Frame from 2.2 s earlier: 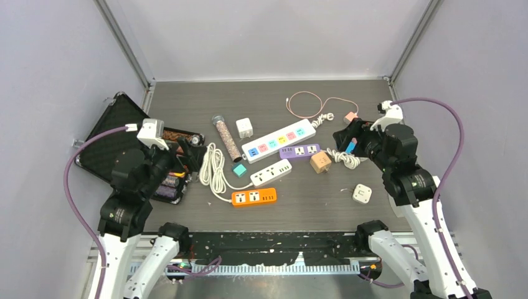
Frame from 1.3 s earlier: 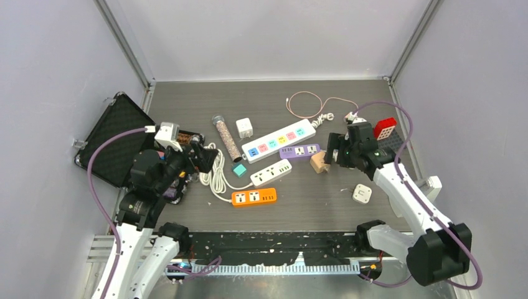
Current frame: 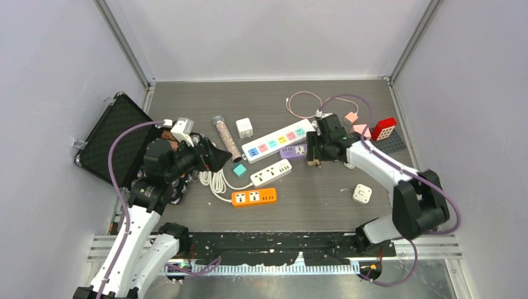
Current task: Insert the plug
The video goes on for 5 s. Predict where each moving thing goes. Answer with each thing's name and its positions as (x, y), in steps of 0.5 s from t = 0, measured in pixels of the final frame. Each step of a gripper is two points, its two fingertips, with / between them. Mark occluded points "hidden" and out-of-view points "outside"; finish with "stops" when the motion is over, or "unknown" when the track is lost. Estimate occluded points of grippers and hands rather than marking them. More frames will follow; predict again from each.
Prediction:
tan cube plug adapter: (315, 156) (284, 135) (272, 133) (268, 134) (265, 135) (264, 135) (264, 139) (265, 148) (268, 152) stops
robot's left gripper: (212, 149)/(231, 153) (238, 150)/(253, 159) (249, 141)/(261, 149) (255, 139)/(262, 149) (259, 142)/(262, 147) (258, 141)/(261, 146) (259, 144)/(261, 149) (261, 152)/(263, 160) (259, 148)/(265, 163) (257, 146)/(270, 161) (258, 146)/(273, 155)
robot's right gripper: (308, 158)/(324, 157) (281, 137)/(291, 138) (268, 137)/(274, 136) (263, 144)/(266, 142) (261, 143)/(264, 141) (261, 143)/(263, 140) (261, 147)/(267, 141) (262, 151)/(270, 141) (262, 147)/(271, 143) (268, 142)/(278, 150) (269, 142)/(278, 153)

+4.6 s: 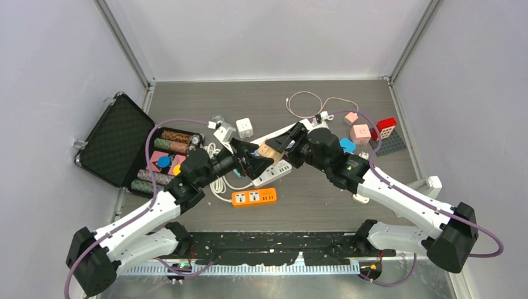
tan cube plug adapter: (270, 152) (269, 153) (268, 154) (267, 155) (266, 169) (269, 177) (269, 175) (269, 169) (273, 153) (269, 152) (264, 146)
robot's left gripper: (258, 146)/(272, 158) (259, 147)/(273, 156) (263, 151)/(272, 156) (260, 151)/(270, 156) (260, 165)/(265, 175) (263, 174)/(266, 185) (265, 170)/(267, 180) (263, 166)/(265, 175) (219, 151)/(240, 156) (196, 156)/(221, 158) (184, 157)/(211, 157)
robot's right gripper: (268, 143)/(277, 152) (268, 143)/(277, 153) (268, 144)/(277, 154) (273, 143)/(286, 149) (287, 174)/(292, 155) (288, 192)/(285, 167) (275, 183)/(276, 162) (270, 178)/(270, 165) (274, 154)/(283, 145) (274, 159)/(287, 151) (257, 150)/(270, 142)

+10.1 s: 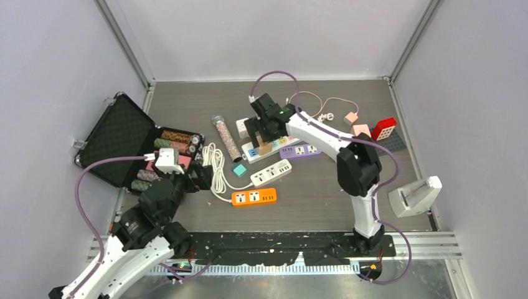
pink cube plug adapter: (361, 134) hidden hidden hidden (360, 135) (324, 122) (290, 113) (268, 126) (248, 139) (248, 146) (253, 150)
robot's left gripper: (185, 165)/(211, 165) (196, 169)/(221, 170) (205, 167)/(229, 169) (207, 165)/(232, 168) (207, 165)/(231, 168) (205, 162)/(230, 165) (222, 151)/(241, 160) (232, 142)/(242, 160) (239, 141)/(247, 156) (243, 143)/(247, 151) (246, 147)/(251, 156)
robot's right gripper: (256, 145)/(277, 136) (301, 144)/(320, 142) (343, 141)/(366, 148) (346, 132)/(369, 134) (351, 137)/(370, 136) (341, 117)/(357, 119) (285, 117)/(294, 112) (257, 141)/(257, 131) (252, 149)/(251, 138) (251, 156)/(250, 146) (252, 163)/(253, 148)

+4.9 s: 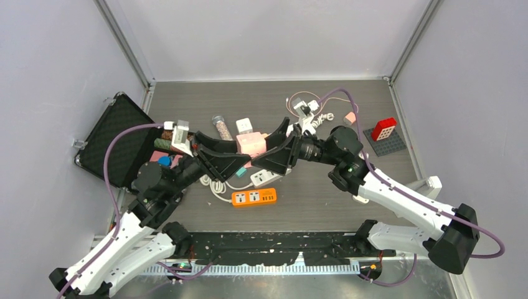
pink cube plug adapter: (252, 148) (261, 168) (263, 185) (260, 182) (269, 155) (284, 143) (287, 139) stops
robot's left gripper: (246, 145)/(250, 154) (256, 161)/(260, 174) (259, 177)/(258, 195) (256, 175)/(257, 192) (224, 147)/(244, 166) (209, 155)/(234, 164) stops
robot's right gripper: (252, 161)/(252, 147) (265, 175)/(269, 152) (268, 197)/(266, 168) (261, 194)/(260, 175) (265, 169)/(274, 153) (282, 145)/(297, 139) (279, 143)/(293, 138) (277, 139)/(291, 134) (277, 139)/(291, 134) (277, 142)/(291, 137) (274, 133)/(294, 127)

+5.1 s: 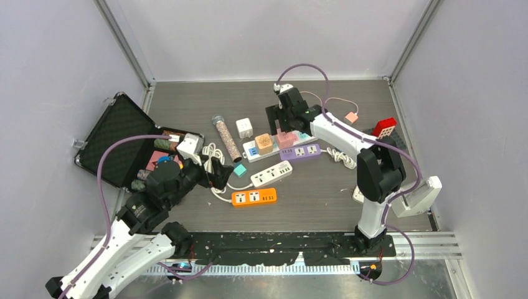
white cube plug adapter: (244, 128) (244, 128) (244, 128) (244, 128) (244, 128) (245, 126) (240, 118) (243, 131) (245, 141) (243, 143) (239, 142)
robot's left gripper: (209, 157)/(233, 166) (208, 157)/(232, 166) (210, 160)/(233, 167) (205, 160)/(229, 166) (203, 159)/(228, 164) (203, 160)/(227, 165) (201, 158)/(225, 164) (202, 150)/(219, 161) (223, 145)/(236, 157) (232, 141)/(242, 154) (236, 142)/(240, 150)
robot's right gripper: (274, 129)/(294, 124) (274, 122)/(296, 117) (245, 131)/(264, 120) (240, 139)/(256, 126) (242, 132)/(253, 124) (241, 130)/(253, 123) (234, 112)/(246, 102) (244, 132)/(250, 118) (251, 153)/(251, 136) (250, 153)/(247, 136) (246, 153)/(243, 137)

